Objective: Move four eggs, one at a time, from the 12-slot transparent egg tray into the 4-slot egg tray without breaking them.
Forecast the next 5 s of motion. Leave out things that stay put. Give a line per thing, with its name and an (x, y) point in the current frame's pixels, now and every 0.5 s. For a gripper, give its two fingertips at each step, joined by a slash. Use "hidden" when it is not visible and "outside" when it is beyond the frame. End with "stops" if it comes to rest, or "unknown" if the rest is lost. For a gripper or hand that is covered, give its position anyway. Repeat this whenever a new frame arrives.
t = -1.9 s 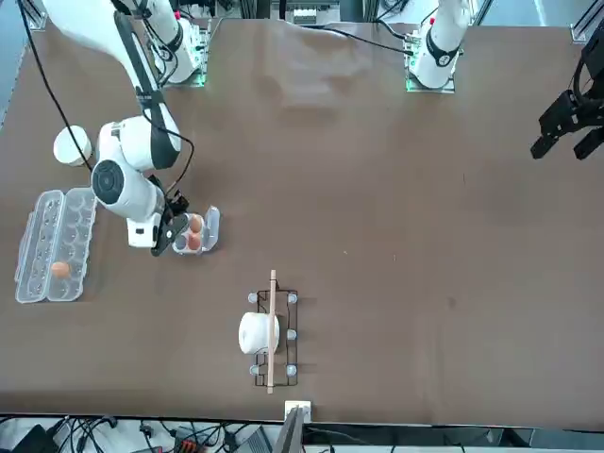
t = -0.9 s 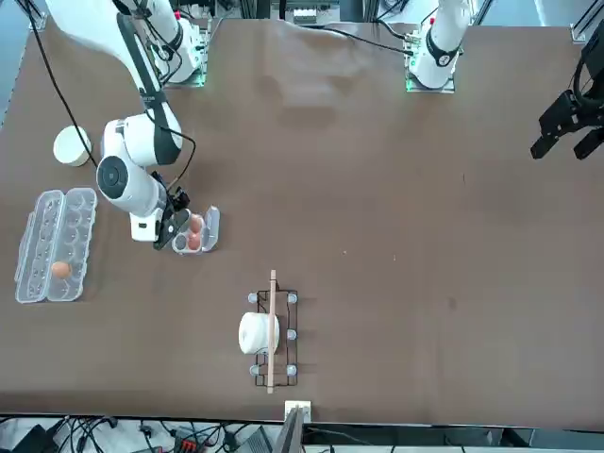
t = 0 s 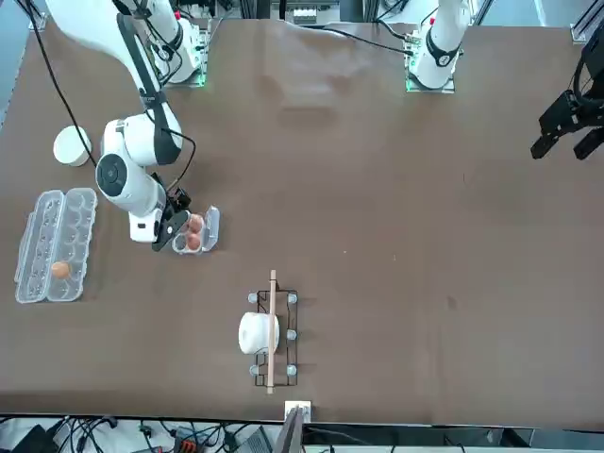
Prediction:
left gripper: (179, 230)/(189, 213) (168, 233)/(182, 213) (125, 241)/(145, 215) (75, 257)/(96, 226) (50, 276)/(68, 243) (53, 287)/(66, 254) (57, 285)/(67, 253) (61, 283)/(68, 252) (62, 285)/(69, 255) stops

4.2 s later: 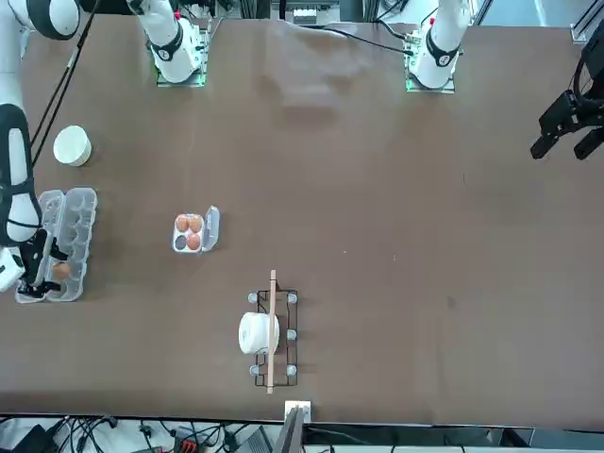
brown egg: (60, 270) (60, 270) (60, 270) (61, 270) (61, 270) (58, 268) (60, 260) (92, 247) (125, 238) (152, 237) (169, 237)
left gripper: (61, 288)/(68, 258) (63, 287)/(69, 258) (64, 286)/(70, 258) (63, 284)/(68, 259) (63, 282)/(67, 260) (59, 279)/(64, 256) (60, 272)/(67, 249) (90, 259)/(101, 237) (123, 250)/(136, 229) (152, 247)/(163, 228) (170, 246)/(179, 228)

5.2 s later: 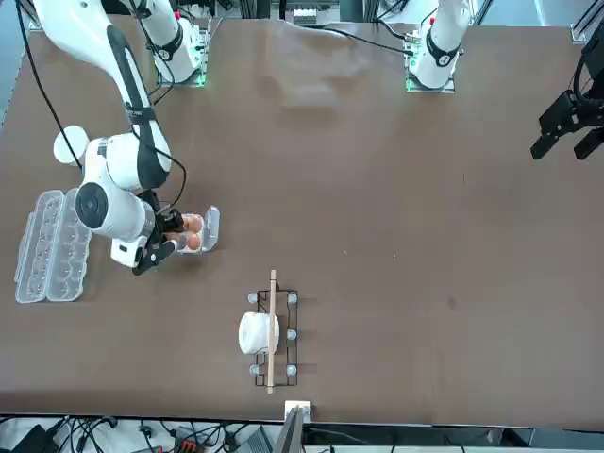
left gripper: (175, 246)/(182, 228) (177, 247)/(185, 229) (179, 248)/(187, 230) (179, 248)/(187, 230) (179, 250)/(188, 228) (172, 250)/(185, 228) (141, 229)/(163, 215) (95, 205)/(127, 193) (75, 196)/(109, 187) (75, 181)/(111, 181) (75, 171)/(111, 171)

